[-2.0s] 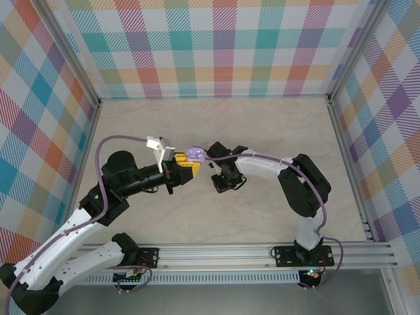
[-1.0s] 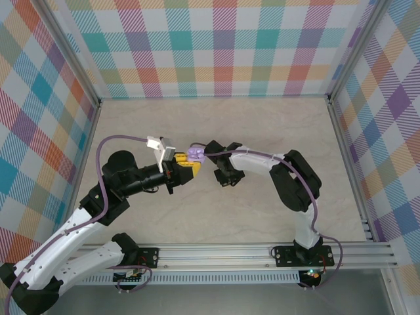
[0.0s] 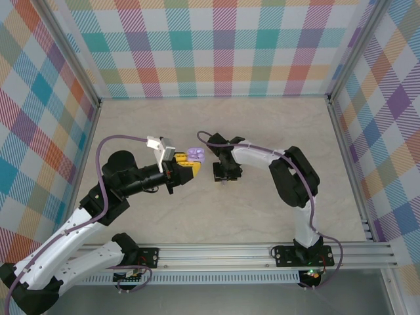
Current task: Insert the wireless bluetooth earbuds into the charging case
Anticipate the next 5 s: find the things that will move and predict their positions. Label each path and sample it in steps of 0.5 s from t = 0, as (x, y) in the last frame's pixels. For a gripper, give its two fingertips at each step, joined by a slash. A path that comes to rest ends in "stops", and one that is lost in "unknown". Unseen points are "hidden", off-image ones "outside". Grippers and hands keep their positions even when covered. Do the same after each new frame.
purple round charging case: (196, 155) (196, 155) (195, 155) (194, 153) (193, 153) (201, 156) (211, 157) (216, 155) stops
small purple earbud: (224, 182) (224, 182) (224, 182) hidden hidden hidden hidden (226, 147) (222, 148) (218, 150) (216, 151)
robot's left gripper: (197, 160)/(200, 164) (197, 160)/(200, 164) (197, 160)/(200, 164) (196, 158)/(198, 161) (194, 158)/(198, 160) (202, 162)/(206, 163) (211, 161)/(214, 164) (219, 159)/(221, 162) stops
robot's right gripper: (219, 180)/(227, 180) (220, 181)/(227, 180) (221, 181)/(225, 180) (227, 179)/(230, 179) (233, 171)/(237, 172) (234, 155)/(237, 156) (230, 147)/(233, 147) (226, 143)/(229, 142) (218, 145)/(221, 142) stops

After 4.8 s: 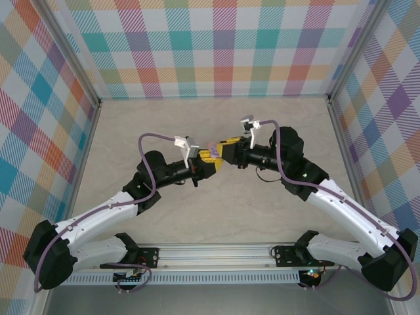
purple round charging case: (216, 152) (216, 152) (215, 151) (213, 151) (207, 151) (201, 153) (198, 154) stops
small purple earbud: (216, 151) (215, 151) (215, 151) (213, 152) (207, 152) (200, 154) (197, 155) stops
robot's left gripper: (220, 157)/(222, 160) (219, 156)/(221, 160) (219, 156)/(221, 160) (218, 155)/(220, 158) (204, 157)/(207, 159) (199, 158)/(202, 161) stops
robot's right gripper: (217, 147)/(220, 144) (215, 147)/(218, 145) (215, 147)/(218, 144) (217, 144)/(221, 142) (230, 154)/(235, 153) (235, 182)/(240, 182) (232, 184)/(240, 184) (228, 184)/(238, 182) (233, 188)/(241, 186) stops

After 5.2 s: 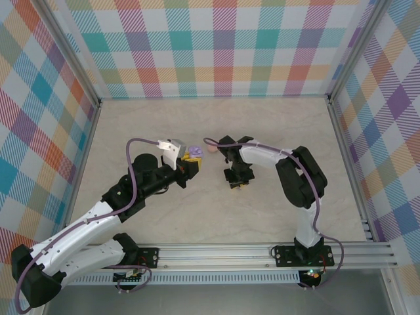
purple round charging case: (196, 153) (197, 156) (200, 157) (206, 154) (211, 152) (209, 151) (208, 151) (208, 152) stops
small purple earbud: (195, 154) (197, 156) (200, 158) (206, 156) (211, 154) (209, 154) (209, 154) hidden hidden hidden hidden
small purple earbud: (238, 188) hidden hidden hidden (209, 150) (209, 150) (208, 151) (206, 151) (204, 153) stops
robot's left gripper: (197, 157)/(200, 160) (197, 159)/(201, 161) (200, 164)/(203, 166) (208, 159)/(211, 162) (213, 156)/(216, 159) (212, 156)/(215, 159) (212, 156)/(215, 159) (212, 156)/(214, 160) (210, 157)/(213, 161) stops
robot's right gripper: (235, 187)/(239, 186) (237, 181)/(241, 181) (230, 160)/(233, 160) (221, 145)/(223, 144) (211, 147)/(213, 146) (211, 149)/(212, 147) (209, 150)/(211, 148) (208, 150)/(211, 148) (206, 150)/(208, 148) stops

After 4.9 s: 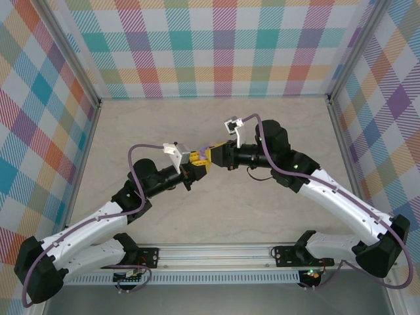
robot's right gripper: (206, 153)/(208, 151) (208, 152)/(210, 151) (208, 154)/(211, 152) (207, 155)/(211, 153) (206, 156)/(212, 154) (205, 158)/(214, 153) (209, 157)/(217, 151) (213, 152)/(215, 151) (210, 153)/(212, 152) (208, 155)/(211, 153) (212, 154)/(217, 151)

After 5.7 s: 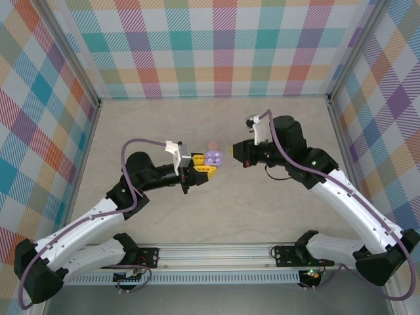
purple round charging case: (213, 158) (214, 154) (215, 150) (215, 150) (213, 157) hidden hidden hidden (216, 167) stops
robot's left gripper: (215, 163)/(216, 168) (219, 163)/(220, 168) (219, 161)/(221, 165) (215, 148)/(219, 149) (212, 160)/(215, 160) (216, 166)/(219, 166) (215, 168)/(218, 167) (206, 167)/(219, 166) (187, 154)/(203, 156) (158, 151)/(177, 155) (136, 159)/(159, 161)
robot's right gripper: (230, 149)/(230, 149) (223, 153)/(223, 152) (226, 152)/(227, 151) (239, 150)/(242, 149) (242, 152)/(246, 151) (243, 154)/(248, 153) (244, 154)/(249, 153) (251, 153)/(259, 152) (274, 156)/(284, 156) (291, 157)/(303, 157) (287, 158)/(304, 160)

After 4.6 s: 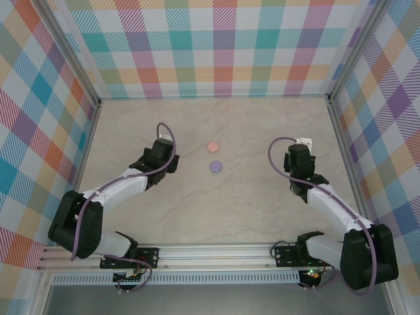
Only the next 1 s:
robot's left gripper: (152, 153)/(171, 157) (135, 159)/(159, 161) (138, 156)/(160, 157)
robot's right gripper: (292, 156)/(306, 157) (286, 157)/(302, 159) (279, 152)/(295, 152)

